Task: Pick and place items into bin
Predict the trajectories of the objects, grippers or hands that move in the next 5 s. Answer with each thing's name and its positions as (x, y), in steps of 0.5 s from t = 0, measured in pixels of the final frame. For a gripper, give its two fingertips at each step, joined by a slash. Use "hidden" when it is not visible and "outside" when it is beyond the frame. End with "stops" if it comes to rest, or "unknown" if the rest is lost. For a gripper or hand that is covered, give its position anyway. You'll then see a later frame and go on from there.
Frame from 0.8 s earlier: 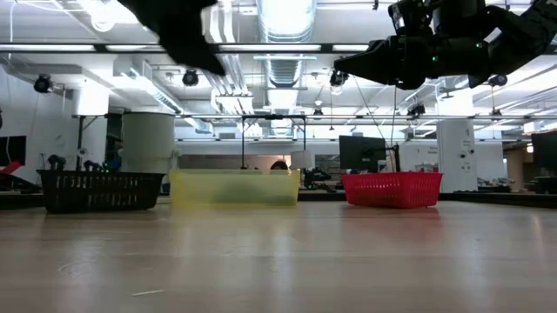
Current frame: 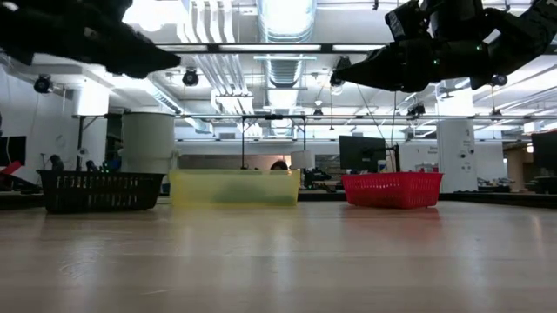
robot's left gripper: (177, 58)/(176, 58) (144, 74)/(144, 74) (136, 75)/(136, 75) (135, 75)/(135, 75) (135, 78)/(135, 78) (134, 82)/(134, 82) (135, 86)/(134, 86) (137, 79)/(136, 79) stops
robot's right gripper: (334, 75)/(333, 75) (334, 74)/(333, 75) (343, 79)/(343, 80) (402, 70)/(400, 72) (427, 69)/(427, 69) (433, 78)/(433, 78) (434, 71)/(434, 71) stops

